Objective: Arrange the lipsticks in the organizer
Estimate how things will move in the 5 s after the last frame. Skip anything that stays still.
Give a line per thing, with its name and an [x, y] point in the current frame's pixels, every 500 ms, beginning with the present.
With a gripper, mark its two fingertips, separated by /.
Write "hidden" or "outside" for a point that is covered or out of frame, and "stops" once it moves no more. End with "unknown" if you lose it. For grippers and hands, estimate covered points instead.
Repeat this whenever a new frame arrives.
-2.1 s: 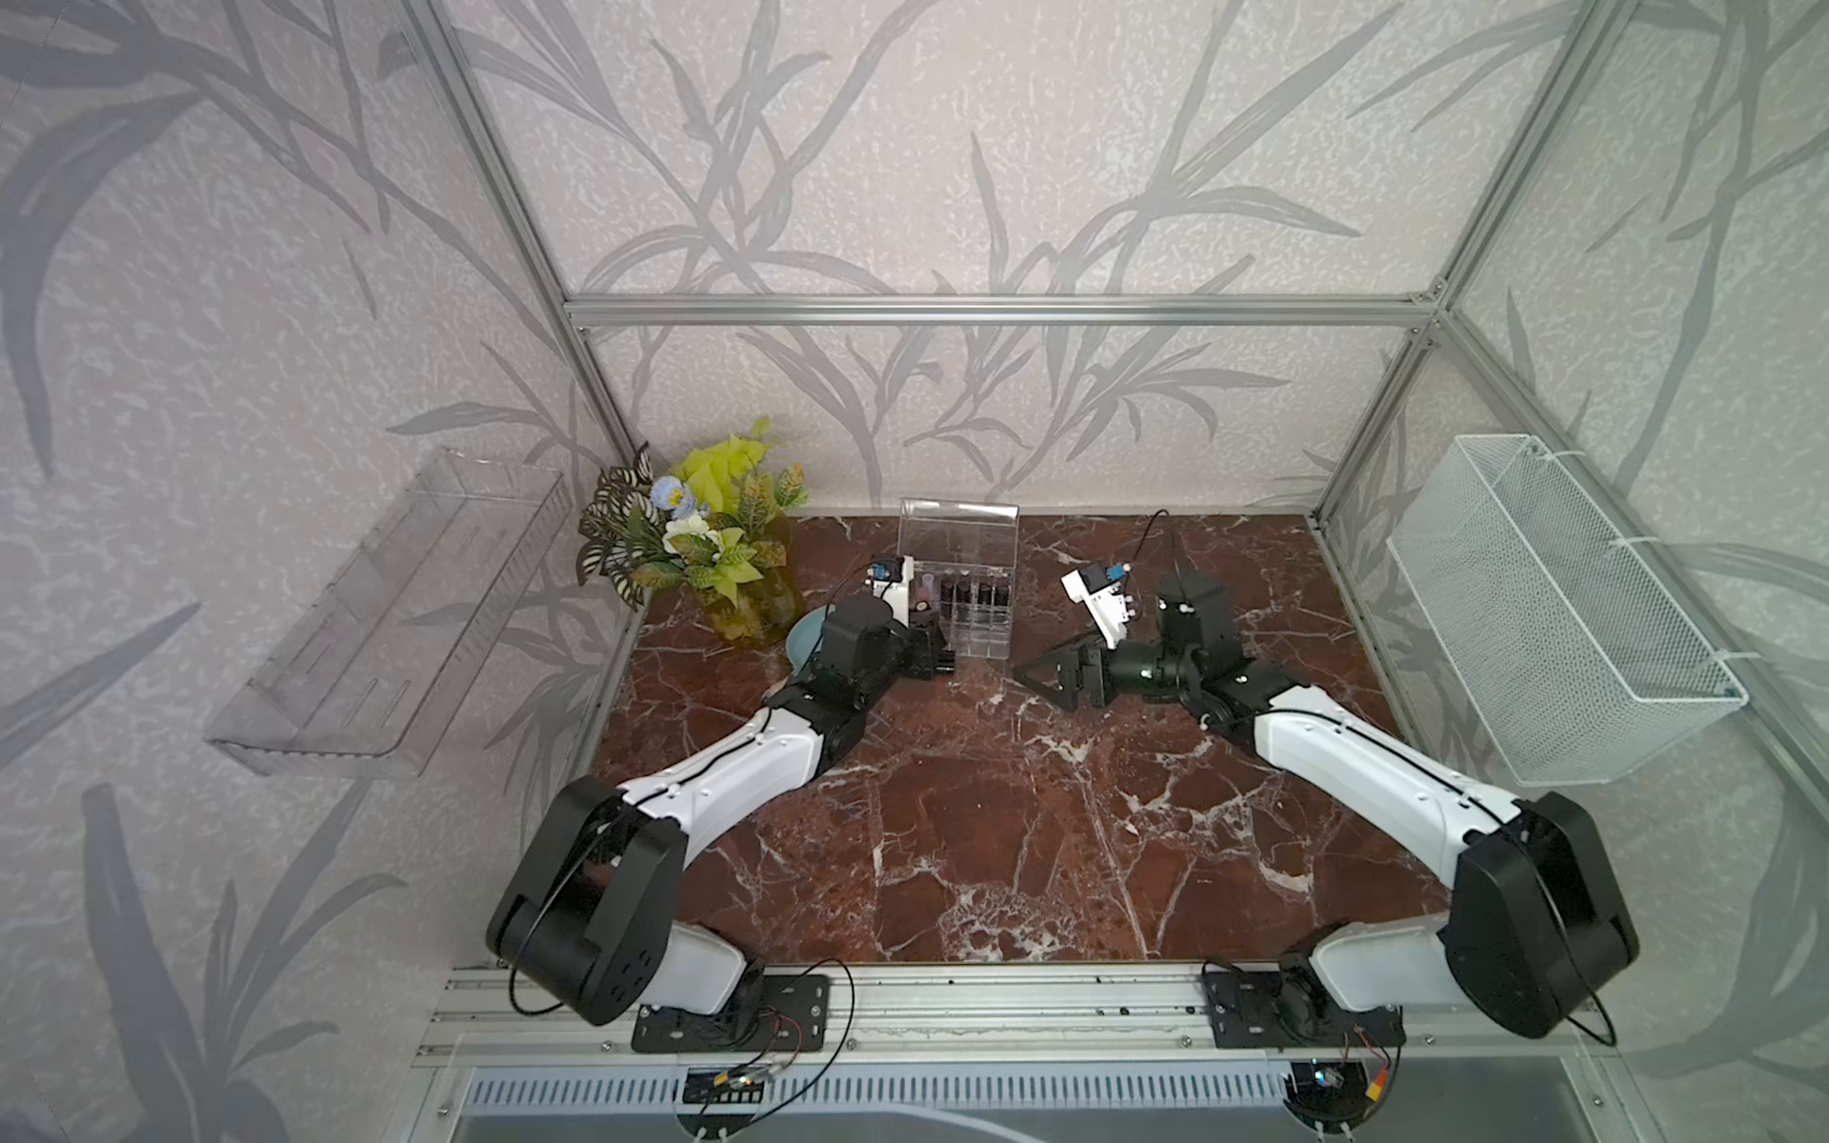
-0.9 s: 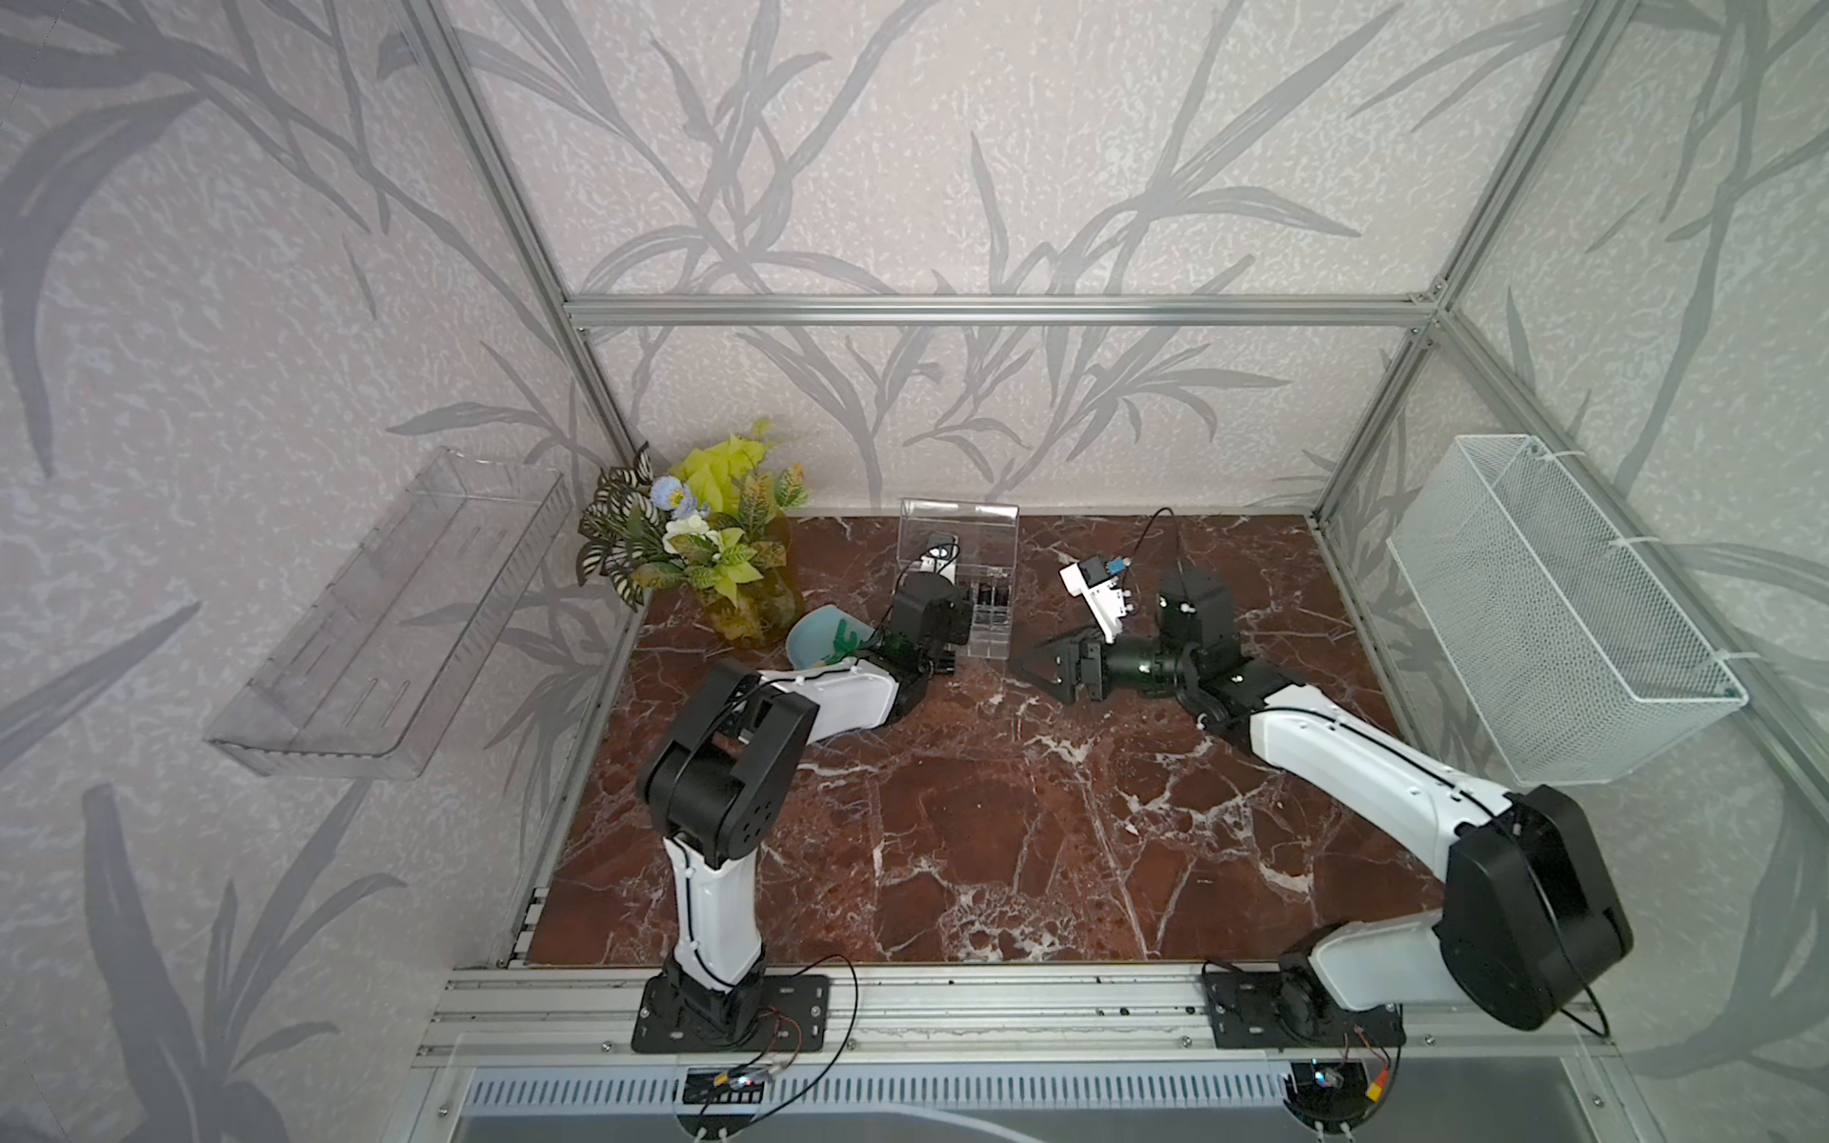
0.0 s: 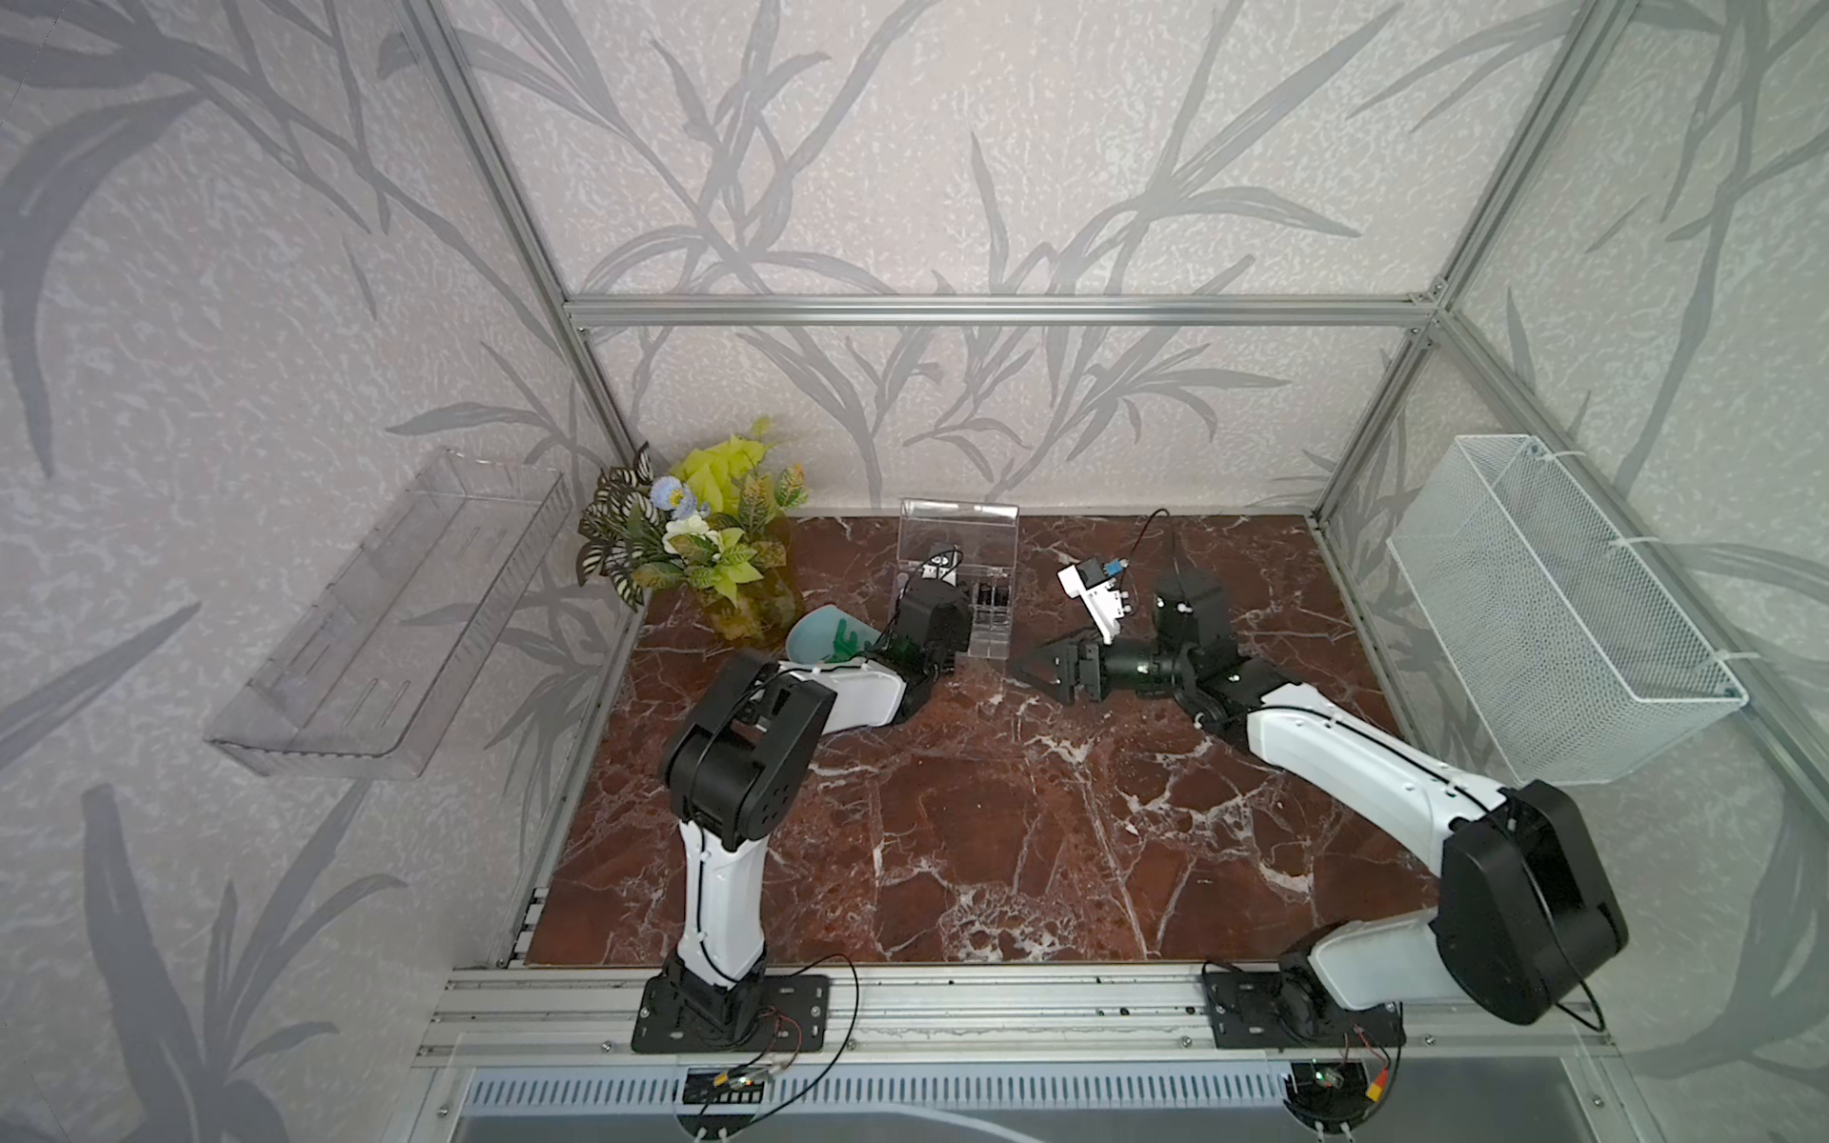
robot's left gripper: [935, 589]/[959, 594] [885, 592]/[927, 594] [790, 676]/[829, 668] [769, 672]/[807, 660] [774, 672]/[811, 661] [774, 672]/[811, 661] [775, 672]/[812, 661] [777, 672]/[814, 662] [823, 647]/[886, 642] [922, 660]/[956, 661] [937, 668]/[962, 667]
robot's right gripper: [1013, 668]/[1034, 654] [1011, 675]/[1036, 658] [924, 706]/[957, 677] [908, 698]/[944, 663] [904, 699]/[940, 663] [896, 691]/[930, 656] [898, 699]/[930, 666] [913, 699]/[921, 690] [948, 715]/[956, 709] [979, 673]/[985, 669] [971, 679]/[974, 676]

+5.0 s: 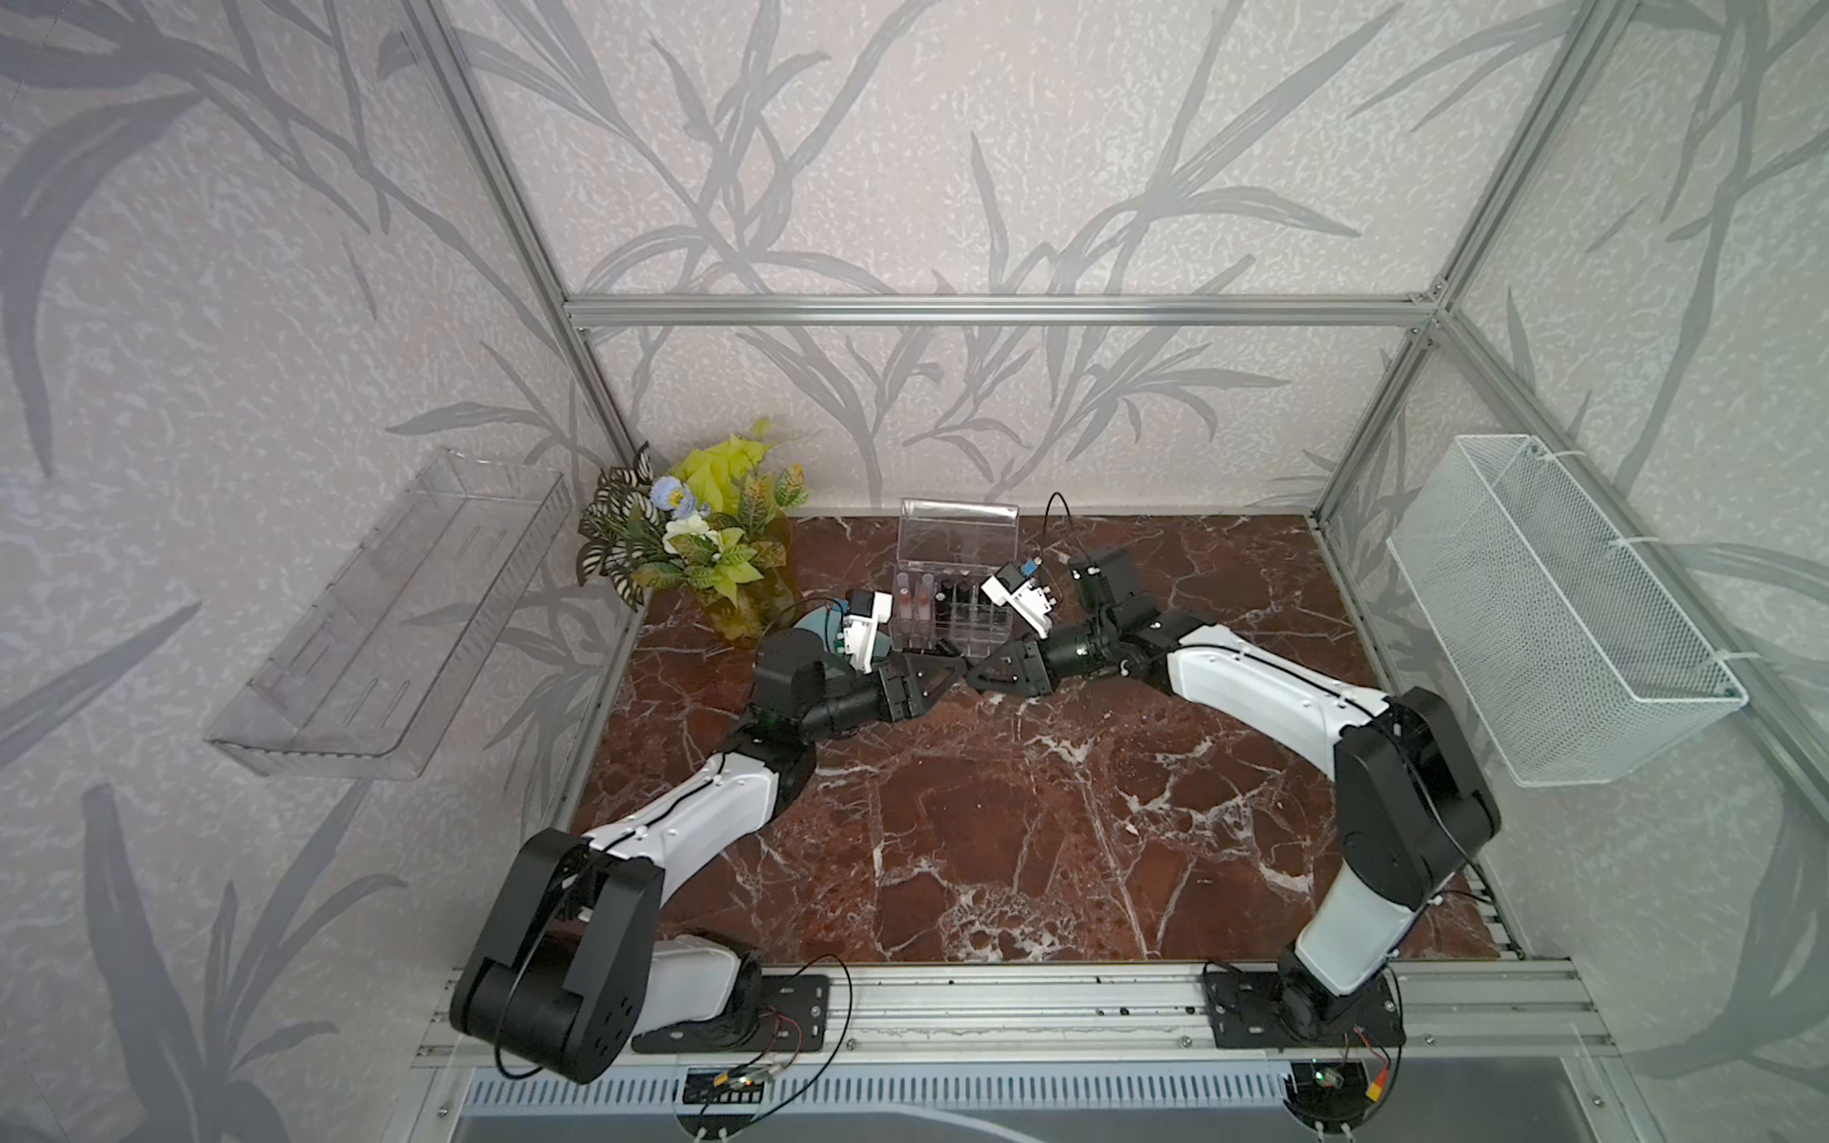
black lipstick with silver band: [957, 663] [952, 669] [950, 670] [949, 672] [949, 672] [949, 672] [949, 672] [949, 672] [956, 636] [976, 604] hidden
robot's left gripper: [937, 668]/[962, 667] [940, 659]/[957, 658] [936, 655]/[952, 654] [938, 650]/[951, 650] [940, 652]/[954, 651] [940, 652]/[956, 652] [941, 654]/[955, 654] [945, 656]/[952, 656] [942, 625]/[949, 625] [963, 574]/[974, 576] [967, 570]/[979, 573]
robot's right gripper: [971, 679]/[974, 676] [969, 683]/[972, 679] [970, 688]/[973, 684] [966, 691]/[969, 687] [966, 691]/[968, 687] [968, 686]/[970, 682] [967, 685]/[970, 681] [968, 687]/[970, 683] [979, 676]/[996, 662] [1044, 624]/[1065, 621] [1048, 619]/[1068, 617]

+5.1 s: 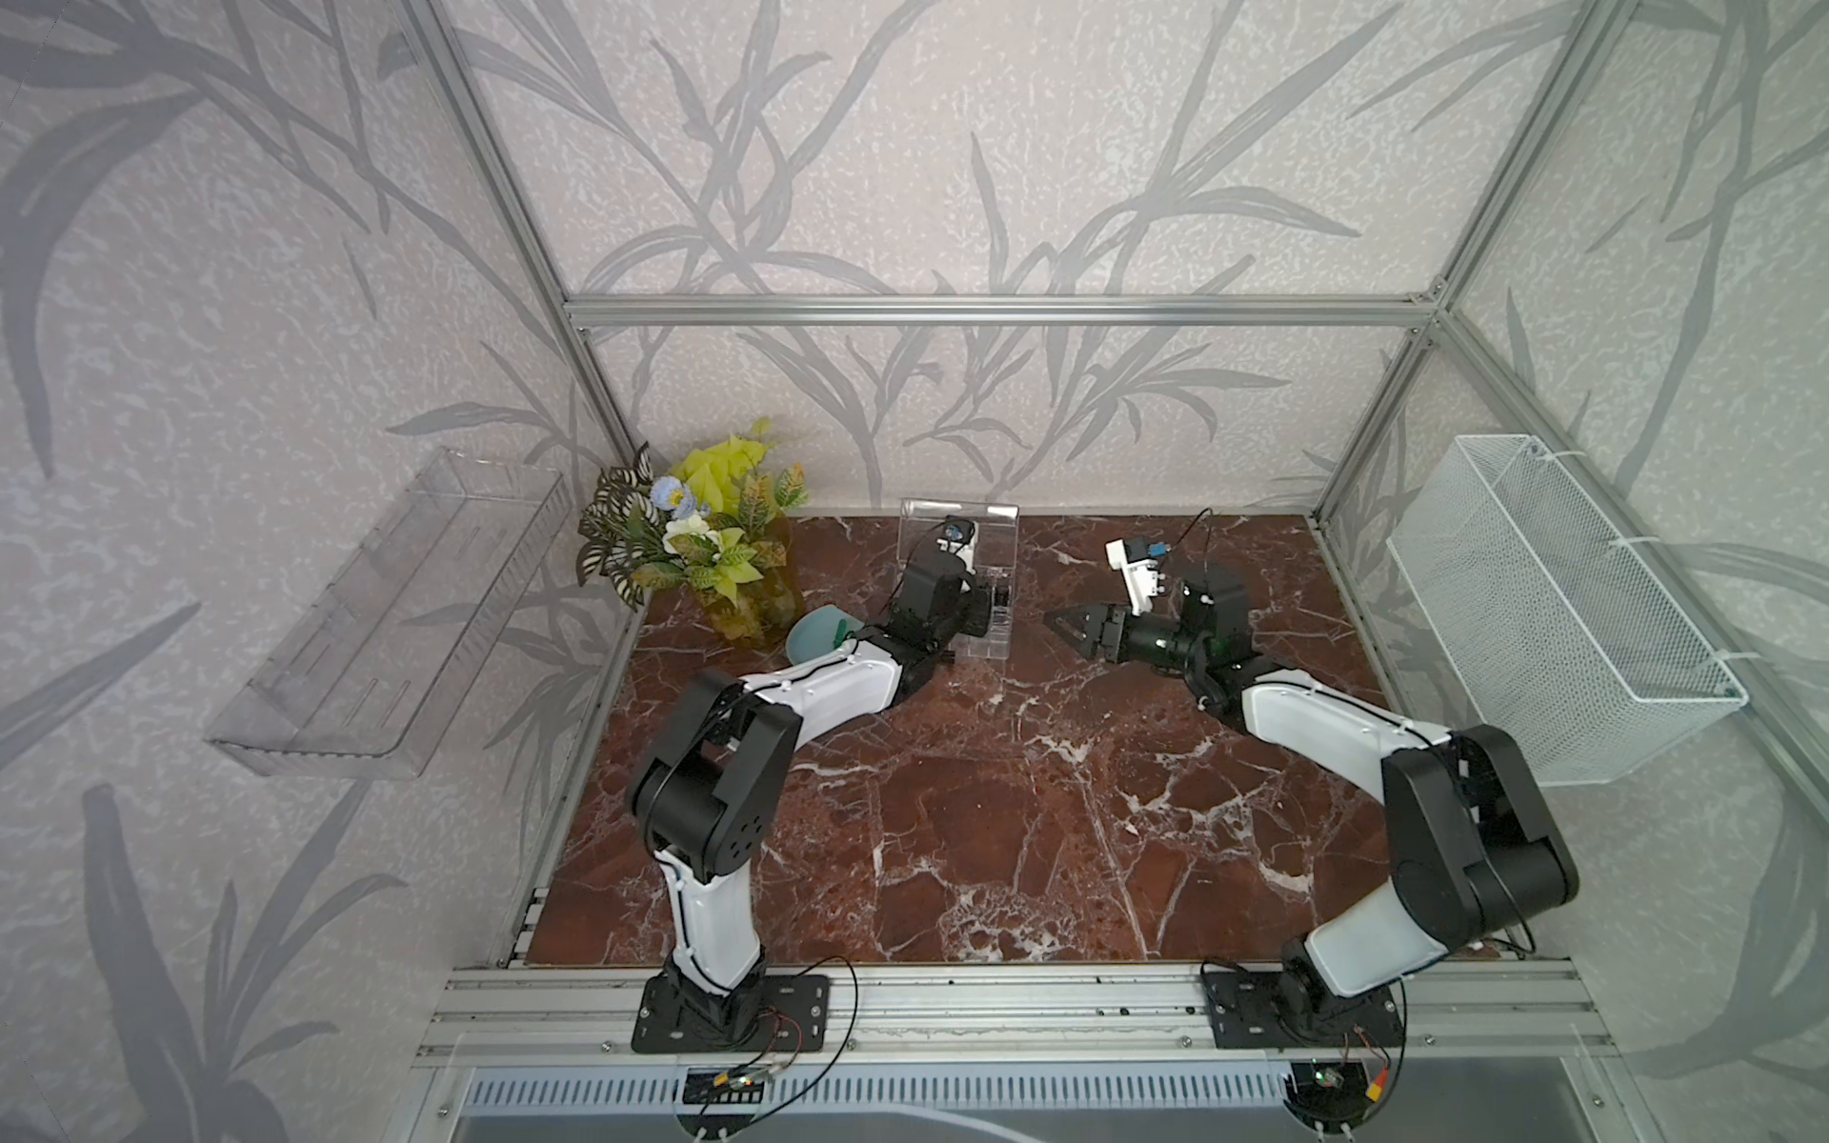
robot's left gripper: [966, 574]/[979, 577] [963, 572]/[975, 575] [957, 584]/[970, 587] [956, 587]/[972, 590] [924, 591]/[963, 598] [800, 624]/[839, 616] [783, 630]/[818, 618] stops
robot's right gripper: [1049, 618]/[1069, 617] [1050, 616]/[1069, 616] [1050, 614]/[1068, 614] [1049, 615]/[1068, 614] [1034, 623]/[1049, 621] [949, 677]/[980, 651] [923, 711]/[963, 671] [908, 687]/[949, 647] [901, 680]/[941, 640] stops

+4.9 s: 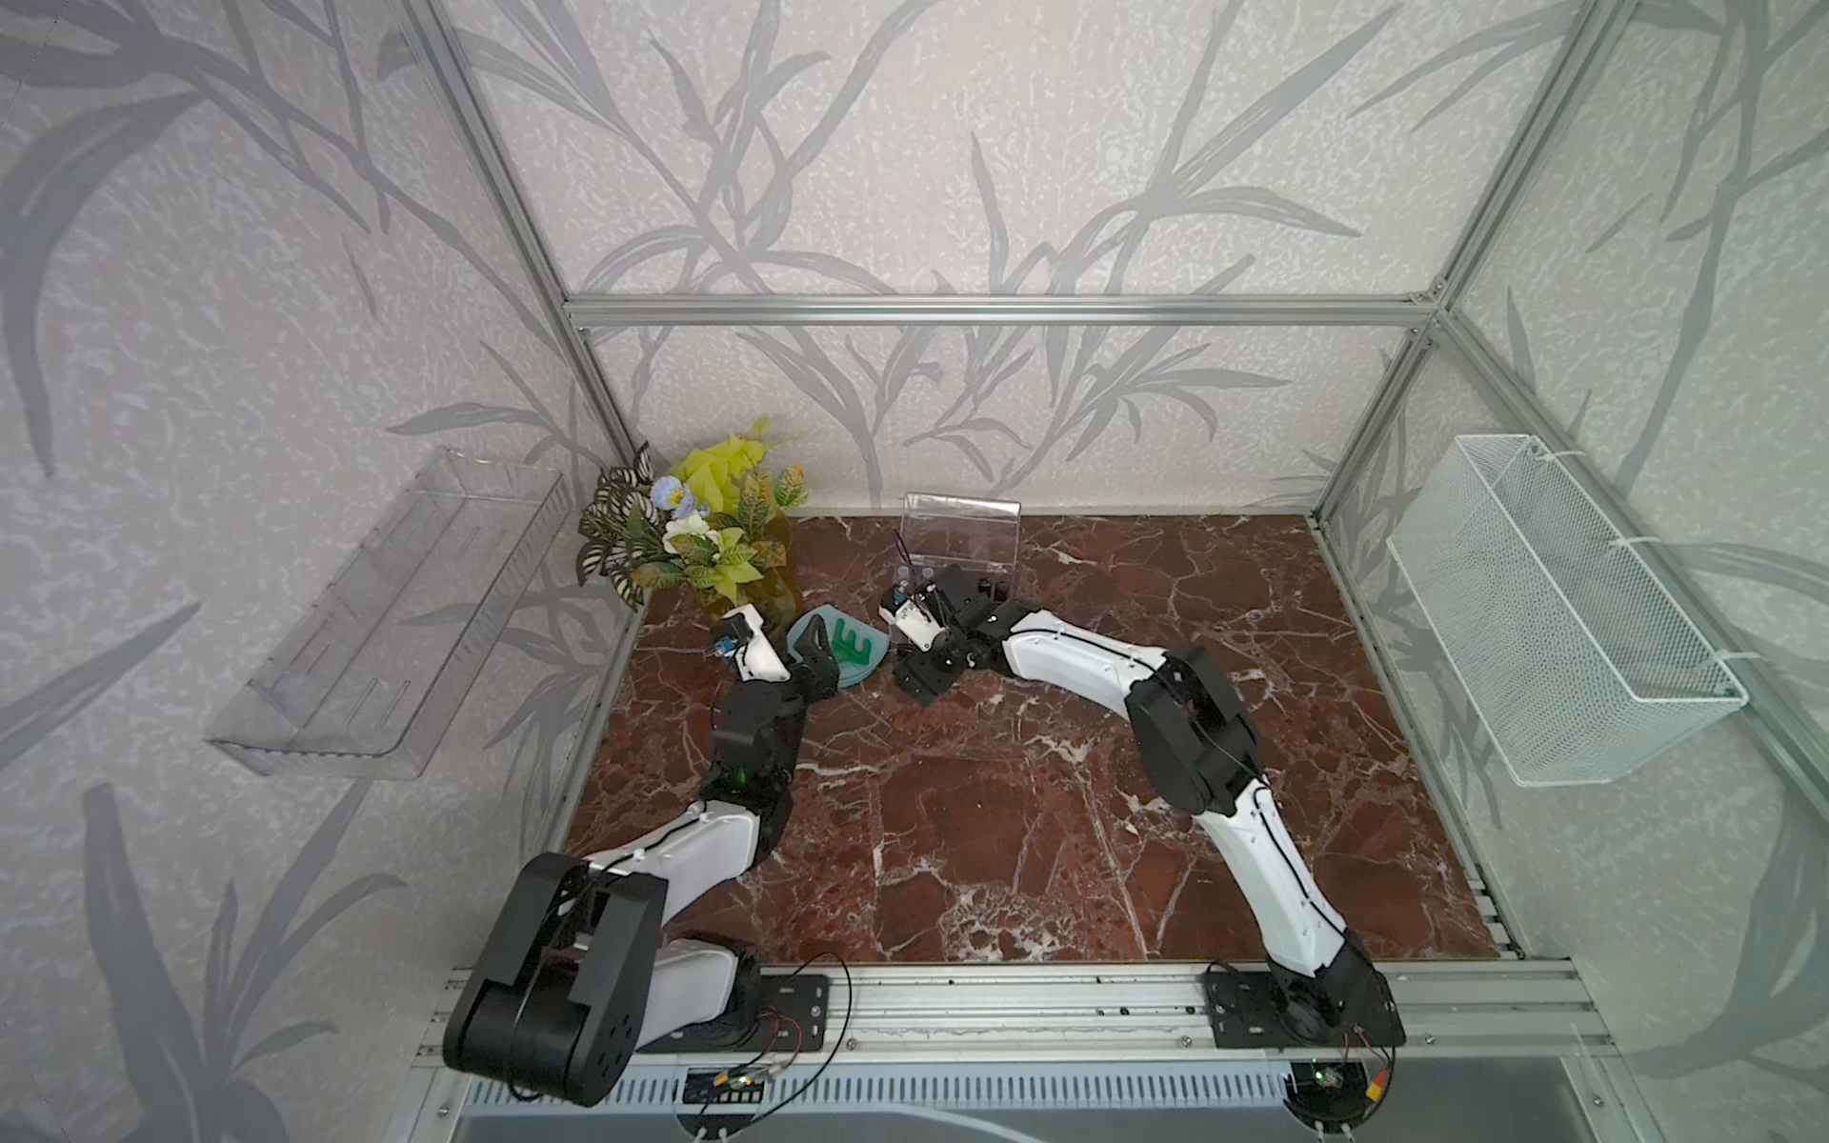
black lipstick with silver band: hidden hidden [903, 669] [943, 666] [949, 626] [940, 622] [940, 638] stops
robot's left gripper: [782, 630]/[817, 619] [782, 630]/[818, 619] [787, 631]/[821, 620] [816, 613]/[864, 603] [884, 614]/[913, 607] [895, 625]/[917, 618] [906, 618]/[922, 613] [916, 619]/[930, 616] [921, 627]/[933, 625] stops
robot's right gripper: [898, 676]/[934, 638] [904, 680]/[934, 649] [912, 675]/[922, 666] [954, 689]/[963, 683] [964, 644]/[969, 642] [960, 642]/[960, 639] [955, 658]/[955, 655] stops

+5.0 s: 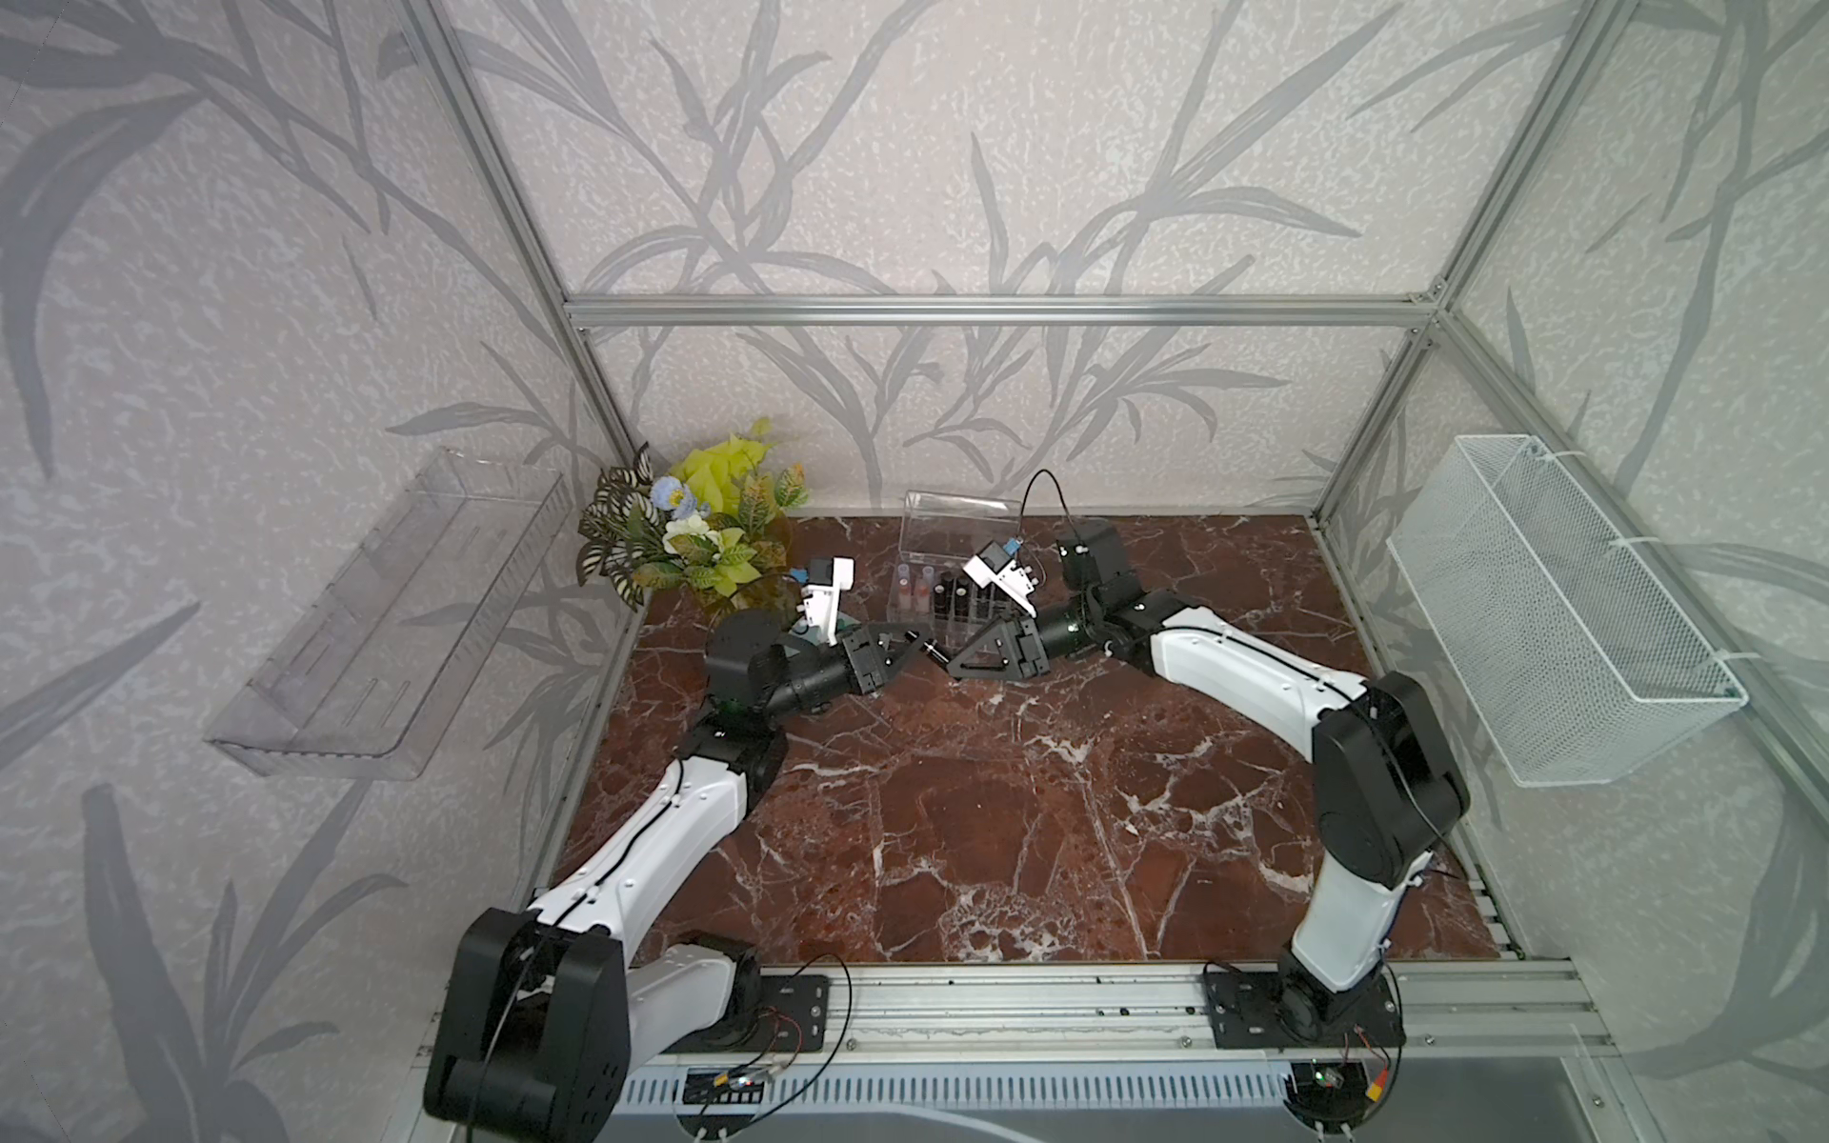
black lipstick with silver band: [932, 649] [937, 649] [989, 600] hidden hidden hidden hidden hidden [980, 600] stops
robot's left gripper: [923, 632]/[930, 632] [922, 623]/[928, 623] [971, 568]/[982, 570] [1000, 552]/[1012, 556] [984, 544]/[997, 547] [981, 566]/[993, 570] [976, 581]/[987, 585] [948, 580]/[998, 594] [724, 657]/[797, 641] [686, 675]/[760, 649] [702, 681]/[775, 662]
robot's right gripper: [952, 670]/[952, 667] [958, 656]/[962, 643] [1017, 613]/[1051, 599] [1061, 597]/[1108, 590] [1063, 594]/[1110, 588] [1063, 593]/[1111, 588] [1063, 593]/[1111, 588] [1070, 592]/[1118, 588] [1160, 603]/[1229, 605] [1222, 660]/[1291, 672] [1221, 668]/[1289, 681]

